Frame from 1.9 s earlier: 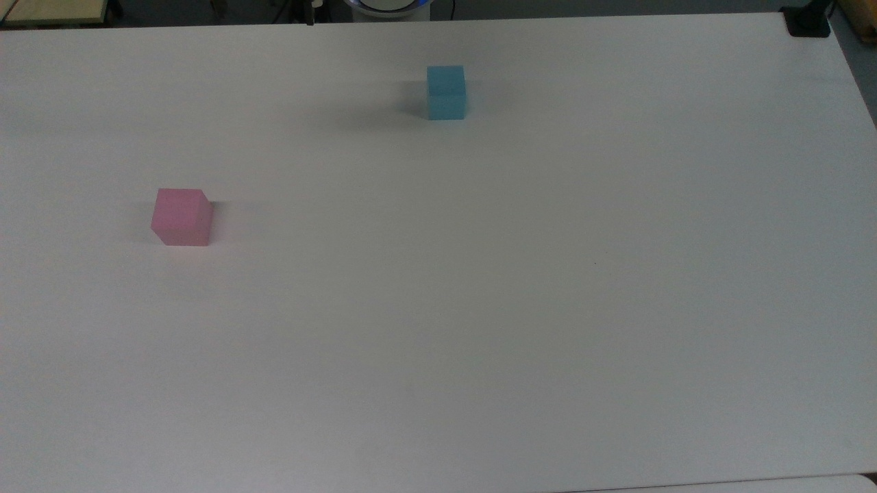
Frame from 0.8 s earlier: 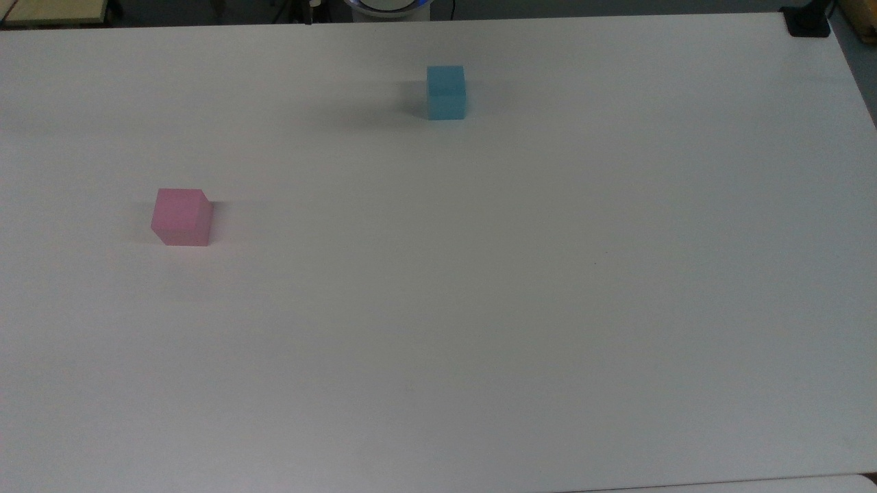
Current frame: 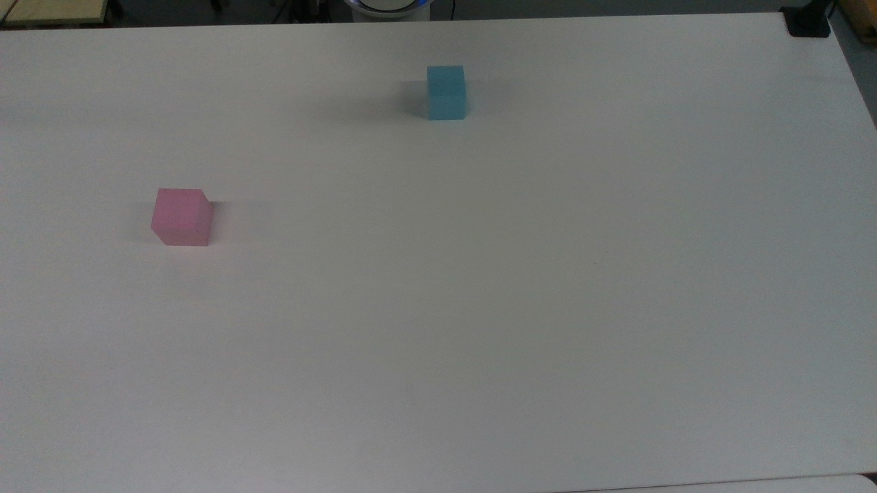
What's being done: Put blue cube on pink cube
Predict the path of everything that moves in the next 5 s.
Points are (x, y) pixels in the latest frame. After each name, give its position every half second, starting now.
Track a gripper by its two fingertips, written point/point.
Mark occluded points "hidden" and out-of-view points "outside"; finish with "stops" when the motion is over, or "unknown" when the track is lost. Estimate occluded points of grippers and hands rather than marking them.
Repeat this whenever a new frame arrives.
blue cube: (447, 93) (447, 93) (447, 93) (447, 93) (447, 93) (447, 93) (447, 93) (446, 93) (445, 93) (450, 59) (463, 10)
black two-finger gripper: outside outside outside outside (402, 31)/(466, 27) (420, 75)/(480, 72) (416, 87)/(474, 86) (423, 96)/(467, 95) (426, 99)/(466, 96) (428, 64)/(473, 61) outside

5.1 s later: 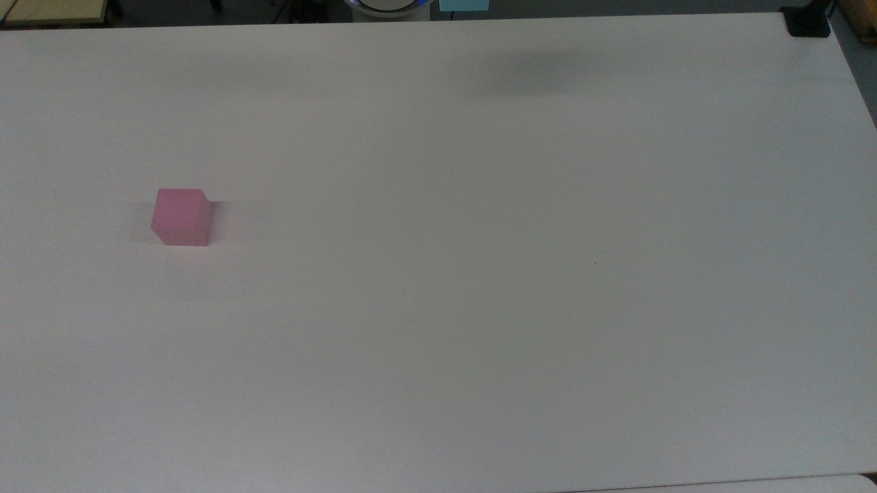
blue cube: (466, 0) (401, 10) (266, 52) (189, 73) (172, 110) (166, 162) (163, 176) (165, 189) (167, 196) stops
black two-finger gripper: outside outside (178, 62)/(238, 70) (155, 65)/(214, 75) (139, 102)/(197, 113) (134, 156)/(189, 166) (132, 171)/(185, 182) (134, 184)/(186, 197) (137, 190)/(188, 204) stops

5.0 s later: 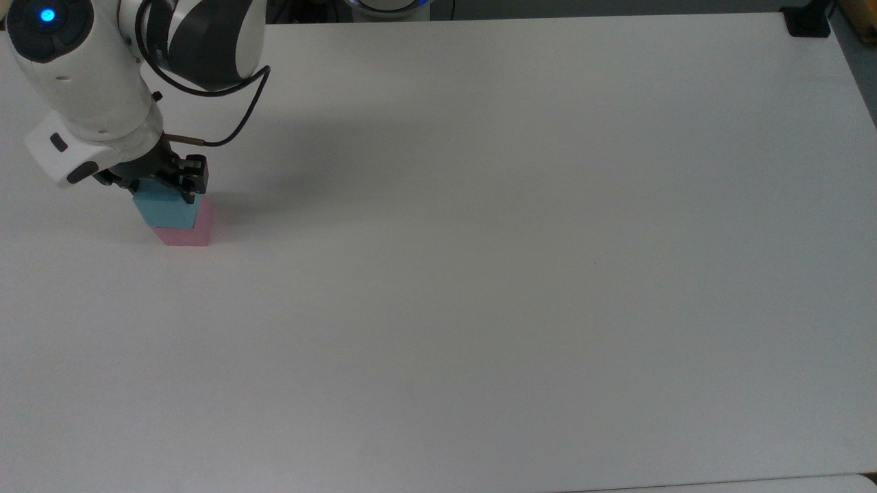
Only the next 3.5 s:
black two-finger gripper: (136, 193)/(190, 204) (128, 196)/(200, 203) (112, 184)/(187, 192) (139, 147)/(221, 157) (206, 96)/(294, 100) (251, 70)/(340, 74) (273, 55)/(362, 63) (275, 34)/(364, 41)

